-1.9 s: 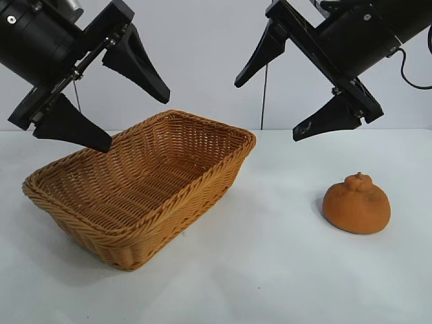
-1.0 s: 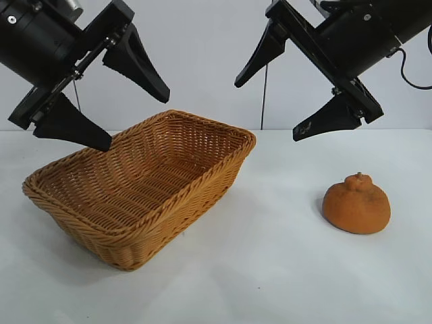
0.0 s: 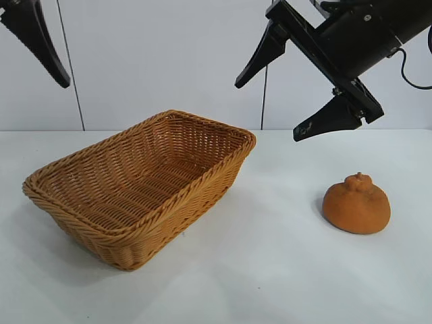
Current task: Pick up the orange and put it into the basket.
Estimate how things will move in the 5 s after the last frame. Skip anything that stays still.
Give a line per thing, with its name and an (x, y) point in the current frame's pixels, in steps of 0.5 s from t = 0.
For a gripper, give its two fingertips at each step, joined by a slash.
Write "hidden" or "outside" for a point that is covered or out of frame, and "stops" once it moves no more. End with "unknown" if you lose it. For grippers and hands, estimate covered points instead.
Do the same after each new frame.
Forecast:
brown wicker basket: (139, 188) (139, 188) (139, 188) (139, 188) (139, 188) (139, 188) (150, 194) (167, 164) (178, 164) (180, 180) (180, 191)
robot's left gripper: outside/(52, 102) outside/(28, 96) outside/(24, 121) outside/(47, 140) (32, 235)/(79, 204) (44, 253)/(82, 227) (62, 247)/(69, 242) (73, 197)/(80, 193) (78, 173)/(85, 170) (93, 179)/(99, 177) (96, 195)/(104, 193)

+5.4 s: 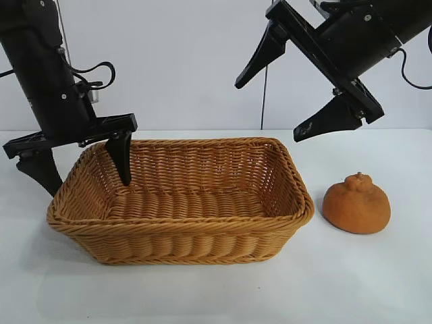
robot's left gripper: (77, 199)/(120, 192) (31, 124)/(76, 127) outside/(3, 104) outside outside stops
robot's right gripper: (249, 104)/(285, 135) (249, 104)/(285, 135) (249, 104)/(285, 135) (250, 105)/(286, 136) (250, 105)/(286, 137) (250, 106)/(286, 137) (250, 106)/(286, 138) (253, 113)/(290, 142) (272, 132)/(313, 156) (339, 166)/(387, 181) (370, 139)/(419, 144)

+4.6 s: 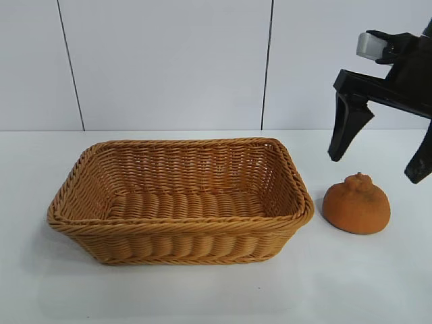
soft orange with knobby top: (356, 205) (356, 205) (356, 205) (359, 204) (367, 148) (308, 115) (219, 116) (189, 177) (181, 202) stops
robot's right gripper: (346, 168)/(395, 182) (367, 141)/(416, 146) (341, 189)/(384, 193) (350, 217)/(363, 219) (363, 163)/(368, 164) (343, 101)/(348, 102) (213, 120)/(218, 121) (184, 194)/(189, 194) (169, 200)/(207, 200) (185, 170)/(226, 164) (228, 107)/(267, 106)

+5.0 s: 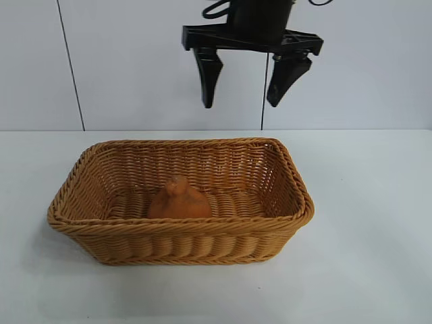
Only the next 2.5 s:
robot's right gripper: (219, 109)/(259, 108) (341, 94)/(380, 95) (368, 106)/(409, 107) outside outside outside

